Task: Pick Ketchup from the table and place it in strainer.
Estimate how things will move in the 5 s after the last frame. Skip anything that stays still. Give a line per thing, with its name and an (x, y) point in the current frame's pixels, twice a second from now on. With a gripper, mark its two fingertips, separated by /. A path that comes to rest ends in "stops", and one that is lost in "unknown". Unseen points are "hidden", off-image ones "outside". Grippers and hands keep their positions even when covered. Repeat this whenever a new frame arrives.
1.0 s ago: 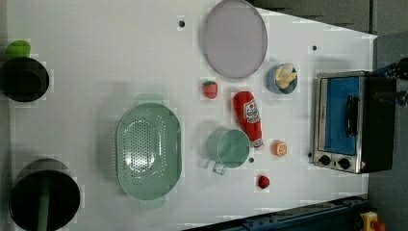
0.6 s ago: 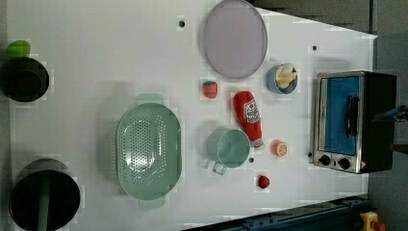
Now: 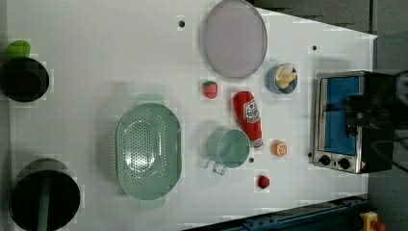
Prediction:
red plush ketchup bottle: (248, 117) (248, 117) (248, 117) (249, 117) (254, 116) (265, 114) (310, 95) (273, 108) (192, 140) (163, 143) (148, 142)
black two-finger robot gripper: (325, 108)/(347, 130) (304, 114)/(328, 129) (291, 112)/(315, 123) (266, 113)/(286, 121) (251, 116)/(265, 120) (263, 113)/(276, 118) (308, 99)/(322, 107) (273, 113)/(287, 120) (193, 139)/(207, 145) (162, 141)/(177, 146) (154, 133)/(179, 141)

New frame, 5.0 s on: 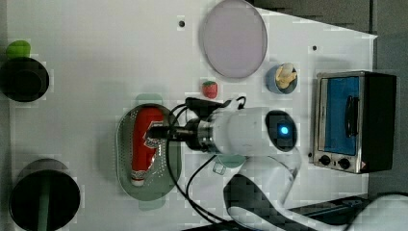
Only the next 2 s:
black two-finger robot gripper: (153, 132)/(180, 140) (257, 110)/(282, 128) (344, 96)/(364, 123) (377, 88)/(391, 121) (379, 96)/(395, 128)

